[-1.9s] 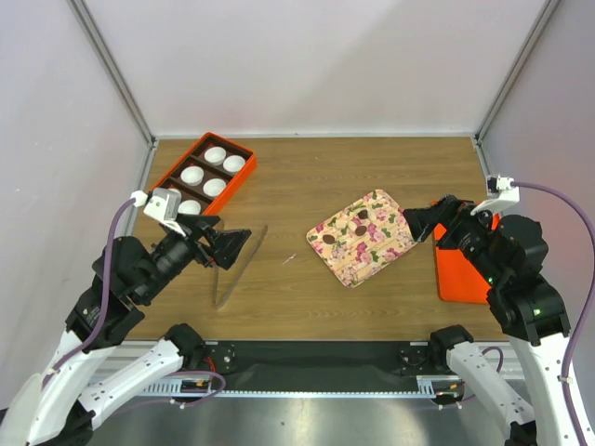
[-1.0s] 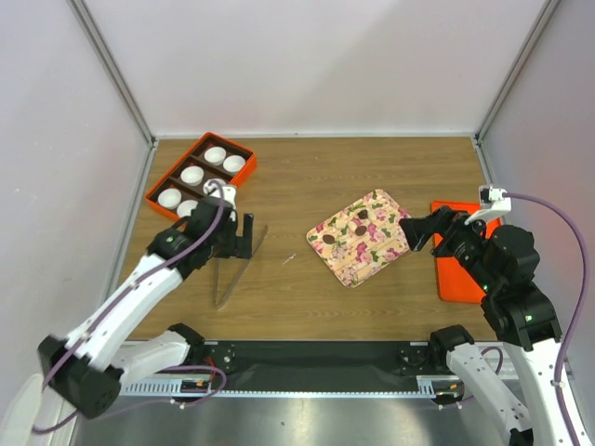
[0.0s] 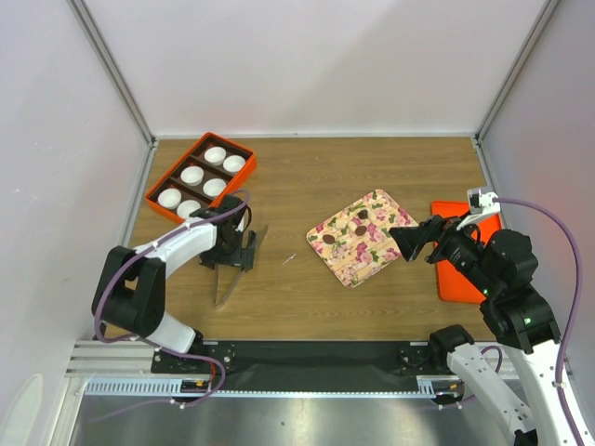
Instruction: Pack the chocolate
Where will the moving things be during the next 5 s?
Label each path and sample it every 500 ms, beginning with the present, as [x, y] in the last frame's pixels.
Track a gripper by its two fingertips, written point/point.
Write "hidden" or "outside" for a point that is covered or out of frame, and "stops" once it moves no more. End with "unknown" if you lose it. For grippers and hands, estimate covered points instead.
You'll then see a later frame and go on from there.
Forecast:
metal tongs: [232, 263] [238, 263] [246, 262] [255, 262] [255, 262] [262, 243] [260, 232] [259, 207] [300, 228] [311, 244] [313, 249]
robot's left gripper: [215, 267]/[245, 270] [225, 269]/[251, 272] [239, 266]/[266, 270] [239, 272]/[268, 274] [240, 272]/[264, 274] [245, 248]/[265, 250] [241, 247]/[260, 249] [246, 211]/[264, 215] [293, 234]/[308, 242] [294, 246]/[310, 256] [297, 249]/[313, 259]
robot's right gripper: [391, 228]/[420, 223] [392, 228]/[420, 222] [391, 228]/[420, 222] [390, 227]/[419, 222] [390, 228]/[419, 222] [390, 228]/[418, 223] [389, 228]/[417, 223] [388, 228]/[417, 224] [401, 220]/[432, 220] [407, 216]/[440, 219] [408, 216]/[442, 219]

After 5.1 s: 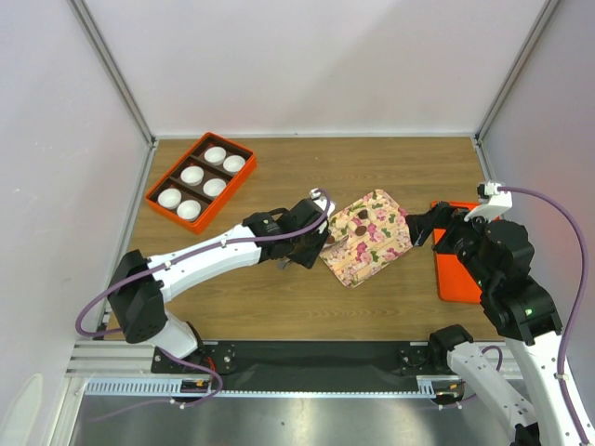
metal tongs: [314, 249] [313, 251] [313, 250] [308, 254] [292, 204] [223, 147] [208, 150] [211, 155] [213, 165] [212, 159] [223, 149]
brown oval chocolate: [328, 239] [328, 239] [328, 239] [325, 240] [316, 186] hidden hidden hidden hidden hidden [217, 158]
robot's left gripper: [298, 249]/[313, 259] [295, 252]/[310, 261] [296, 253]/[311, 261] [296, 256]/[306, 261] [283, 204]/[293, 207] [216, 151]/[225, 150] [202, 156]/[210, 155] [204, 164]/[213, 163] [205, 175]/[215, 174] [202, 170]/[215, 169] [210, 152]/[224, 151]
robot's right gripper: [408, 216]/[442, 219] [408, 216]/[442, 219] [408, 216]/[441, 219] [407, 217]/[440, 220] [405, 219]/[437, 221] [398, 223]/[429, 224] stops

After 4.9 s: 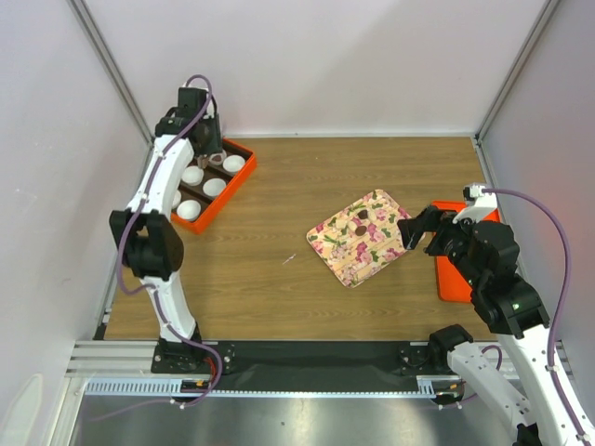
metal tongs: [211, 143] [290, 188] [320, 230] [333, 244] [336, 245] [337, 245] [337, 238] [291, 195] [233, 163] [225, 164] [224, 169]
brown oval chocolate: [361, 230] [361, 230] [361, 230] [361, 230] [361, 230] [361, 229] [362, 221] [310, 173] [241, 143] [234, 148] [232, 156]
robot's left gripper: [204, 152]/[218, 151] [283, 201]/[297, 206] [306, 234]/[320, 242] [320, 249]/[333, 258] [324, 250]/[336, 258] [328, 250]/[338, 256] [327, 243]/[335, 249] [287, 201]/[297, 204] [224, 172]/[234, 171] [218, 171]/[228, 170] [217, 177]/[227, 176]
robot's right gripper: [400, 221]/[433, 222] [408, 222]/[443, 224] [416, 217]/[452, 220] [418, 218]/[454, 221] [419, 218]/[456, 221] [420, 218]/[457, 221] [420, 218]/[457, 221] [418, 218]/[455, 221] stops

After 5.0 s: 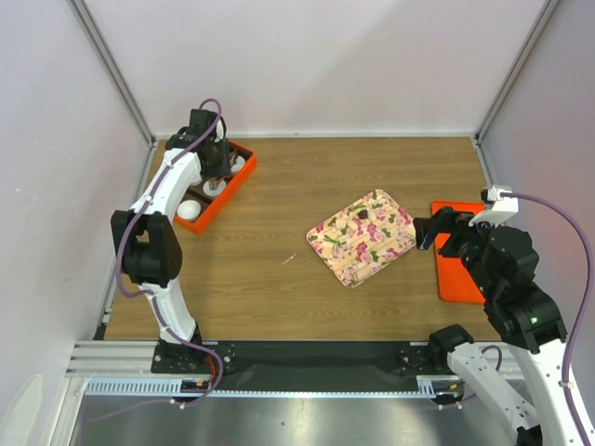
metal tongs: [224, 169] [226, 170] [224, 161] [255, 178] [299, 208] [321, 217] [337, 223] [337, 224] [337, 222] [333, 208] [278, 189]
dark square chocolate: [363, 214] [363, 214] [363, 214] [363, 214] [363, 214] [363, 214] [363, 214] [362, 213] [362, 209] [363, 190] [299, 168]
robot's left gripper: [218, 176]/[227, 175] [218, 176]/[229, 175] [216, 171]/[228, 170] [246, 170]/[261, 173] [299, 219]/[312, 226] [316, 222]/[329, 231] [325, 225]/[337, 234] [327, 227]/[335, 234] [329, 228]/[335, 233] [326, 212]/[332, 217] [261, 192]/[269, 193]

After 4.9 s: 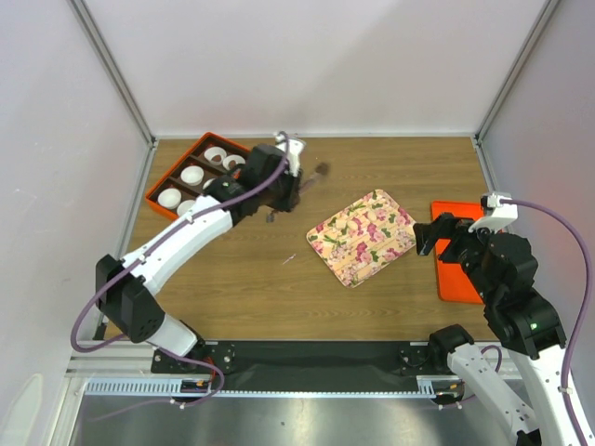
metal tongs: [297, 191] [201, 181] [188, 183] [189, 181] [191, 181] [196, 180] [256, 176] [301, 214] [317, 237] [319, 240] [320, 242]
dark square chocolate: [322, 169] [209, 163] hidden hidden [200, 175] [200, 175] hidden [200, 175] stops
robot's left gripper: [290, 197]/[298, 200] [196, 187]/[204, 186] [182, 191]/[191, 188] [180, 184]/[190, 182] [181, 188]/[192, 185] [183, 184]/[194, 182] [242, 173]/[255, 175] [300, 225]/[312, 230] [306, 241]/[319, 246] [309, 245]/[321, 250] [310, 247]/[321, 252]

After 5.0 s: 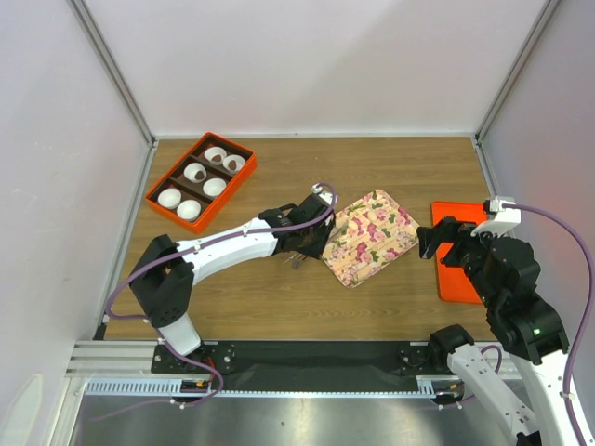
metal tongs: [320, 242] [320, 243] [314, 239] [277, 210] [211, 190] [209, 193] [208, 195] [208, 197] [207, 198] [205, 192] [269, 179]
white chocolate: [340, 224] [340, 224] [335, 218] [295, 186] [221, 165] [217, 174] [216, 179] [217, 182] [218, 184] [218, 185] hidden
robot's left gripper: [310, 247]/[321, 252] [311, 248]/[320, 252] [307, 243]/[316, 247] [268, 216]/[278, 217] [206, 198]/[215, 196] [203, 201]/[212, 200] [202, 199]/[211, 197] [201, 202]/[210, 200] [199, 205]/[211, 203] [196, 201]/[209, 199] [258, 187]/[272, 190]

